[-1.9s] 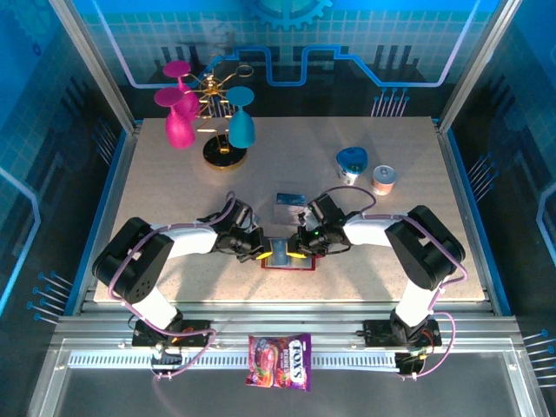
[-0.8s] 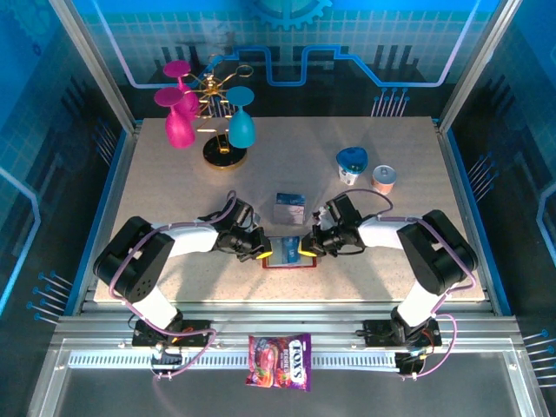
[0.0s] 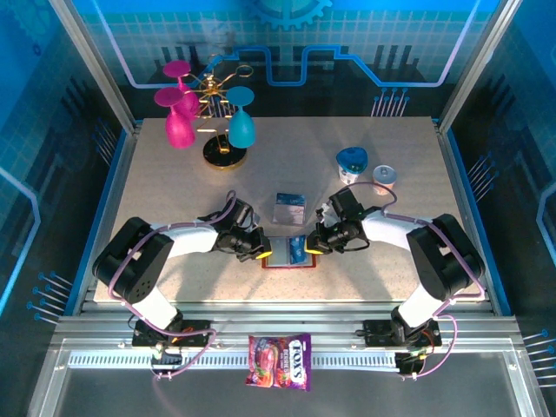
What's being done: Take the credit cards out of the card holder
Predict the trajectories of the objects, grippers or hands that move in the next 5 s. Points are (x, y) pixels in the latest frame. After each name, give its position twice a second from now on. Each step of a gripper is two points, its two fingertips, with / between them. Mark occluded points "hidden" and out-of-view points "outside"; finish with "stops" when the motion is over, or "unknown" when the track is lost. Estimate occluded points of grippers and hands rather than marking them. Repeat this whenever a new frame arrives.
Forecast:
blue credit card: (298, 249) (296, 249) (297, 247) (301, 223) (308, 207) (304, 200) (299, 192) (295, 189) (292, 193) (291, 196) (291, 199)
robot's left gripper: (270, 253)/(271, 252) (270, 253)/(271, 252) (269, 252)/(270, 251) (267, 249)/(269, 248) (264, 246)/(266, 245) (260, 245)/(262, 244) (257, 242)/(260, 241) (254, 243)/(256, 242) stops
robot's right gripper: (306, 249)/(307, 250) (299, 250)/(301, 250) (301, 246)/(302, 246) (307, 225)/(307, 225) (314, 208)/(314, 207) (309, 200)/(309, 199) (303, 189)/(303, 189) (298, 188)/(298, 187) (295, 194)/(295, 194) (295, 198)/(295, 197) (294, 200)/(294, 197)

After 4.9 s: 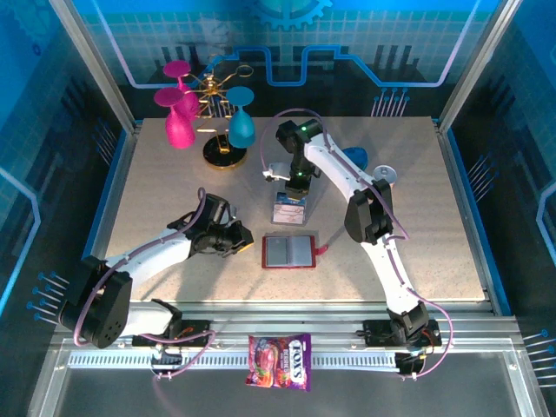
robot's left gripper: (250, 243)/(253, 242) (251, 244)/(253, 242) (255, 242)/(257, 241) (258, 242)/(260, 241) (263, 245)/(264, 245) (265, 248)/(266, 247) (264, 252)/(264, 251) stops
robot's right gripper: (294, 199)/(294, 196) (295, 203)/(296, 200) (292, 198)/(295, 195) (293, 216)/(296, 214) (286, 229)/(289, 229) (283, 240)/(287, 240) (281, 246)/(285, 247) (280, 252)/(284, 252) (279, 253)/(286, 253) stops

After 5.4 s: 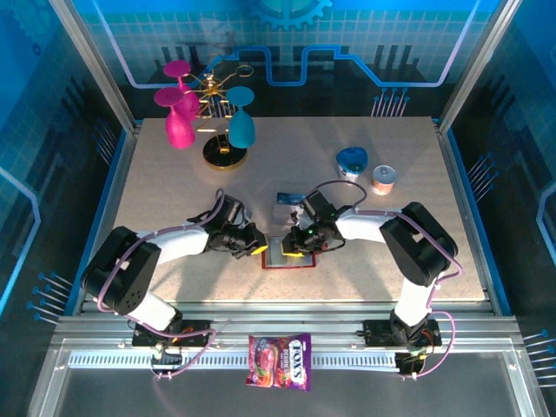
robot's left gripper: (265, 247)/(267, 246) (269, 247)/(274, 244) (267, 251)/(275, 247) (269, 251)/(275, 248) (271, 249)/(274, 247) (273, 246)/(277, 244) (280, 238)/(287, 234) (287, 241)/(299, 234) (293, 245)/(307, 238) stops
robot's right gripper: (284, 252)/(289, 254) (284, 251)/(288, 253) (284, 251)/(288, 253) (284, 251)/(288, 253) (284, 251)/(288, 253) (286, 247)/(291, 249) (300, 239)/(305, 242) (308, 243)/(313, 245) (313, 243)/(319, 246) stops

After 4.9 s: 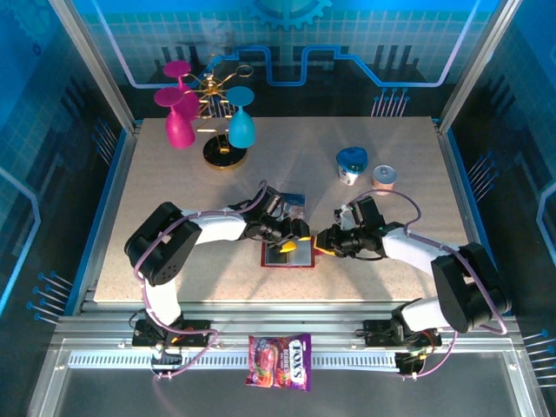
robot's left gripper: (296, 246)/(309, 239) (284, 243)/(297, 235) (270, 249)/(278, 243) (271, 249)/(275, 246) (271, 250)/(274, 248) (271, 250)/(274, 248) (270, 252)/(274, 249) (270, 252)/(273, 250) (269, 253)/(273, 251) (267, 253)/(271, 250) (270, 249)/(272, 247)
robot's right gripper: (315, 245)/(320, 248) (304, 242)/(309, 244) (283, 241)/(288, 243) (283, 246)/(289, 248) (281, 247)/(286, 249) (281, 249)/(287, 250) (284, 249)/(290, 250) stops

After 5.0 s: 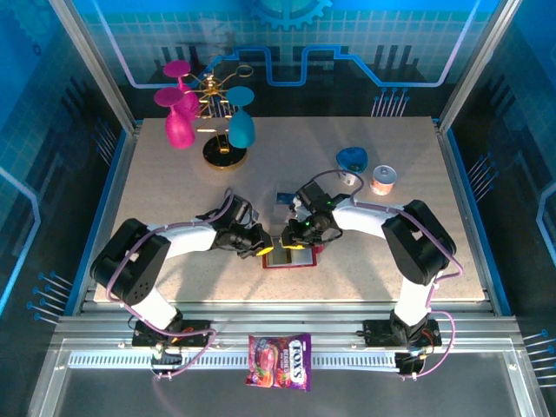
black credit card: (281, 251) (281, 251) (282, 251) (282, 250) (283, 250) (287, 250) (291, 249) (295, 248) stops
robot's right gripper: (284, 246)/(290, 246) (285, 247)/(291, 248) (286, 249)/(292, 250) (286, 249)/(291, 250) (287, 247)/(290, 249) (290, 249)/(291, 250) (300, 250)/(301, 250) (302, 245)/(304, 246) stops

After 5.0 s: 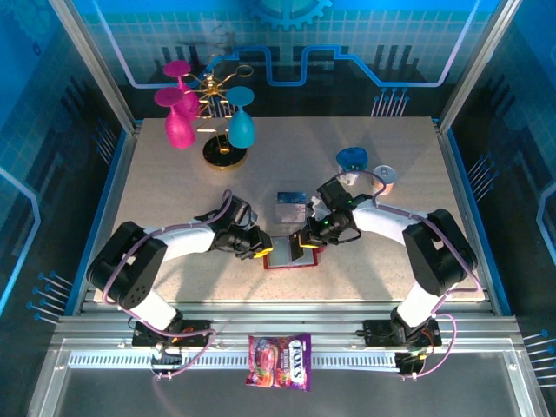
black credit card: (296, 246) (300, 238) (308, 229) (311, 219) (308, 207) (299, 186) (294, 184) stops
robot's left gripper: (268, 251)/(272, 249) (268, 250)/(272, 247) (267, 247)/(271, 245) (265, 247)/(269, 244) (261, 246)/(265, 243) (256, 244)/(260, 241) stops
robot's right gripper: (301, 244)/(302, 245) (303, 237)/(303, 237) (313, 227)/(314, 227) (318, 224)/(319, 223) (312, 207)/(312, 206) (302, 183)/(302, 183) (297, 179)/(297, 178) (294, 184)/(294, 183) (295, 182)/(295, 178) stops

